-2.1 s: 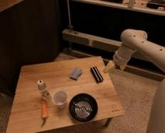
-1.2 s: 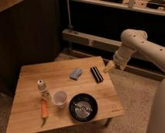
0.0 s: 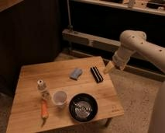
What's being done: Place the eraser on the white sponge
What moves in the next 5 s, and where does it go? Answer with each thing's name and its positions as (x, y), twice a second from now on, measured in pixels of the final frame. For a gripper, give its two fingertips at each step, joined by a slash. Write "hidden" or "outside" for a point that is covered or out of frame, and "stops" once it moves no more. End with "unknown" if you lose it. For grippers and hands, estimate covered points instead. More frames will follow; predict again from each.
black eraser with white stripes: (97, 75) (97, 75) (97, 75) (97, 75) (97, 75) (97, 75) (97, 75) (97, 75) (95, 72) (90, 66) (85, 60)
robot's right gripper: (104, 72)/(119, 69) (97, 78)/(111, 72) (90, 81)/(104, 75) (88, 82)/(101, 76) (90, 80)/(102, 74) (91, 78)/(102, 73) (95, 78)/(99, 76) (96, 77)/(97, 77) (95, 74)/(95, 74) (93, 65)/(94, 65) (87, 61)/(88, 60)

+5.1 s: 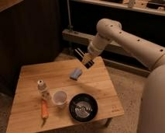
black eraser with white stripes: (84, 58) (84, 58) (83, 61) (82, 65) (79, 67) (76, 70) (75, 72) (76, 72) stops
robot's right gripper: (86, 61)/(86, 61) (85, 62)/(86, 61) (86, 63)/(87, 63) (84, 68)/(84, 67) (81, 69)/(81, 69) (77, 72)/(78, 72) (76, 74)/(76, 74) (77, 73)/(79, 73) (75, 75)/(82, 71) (73, 75)/(83, 70) (74, 75)/(84, 70)

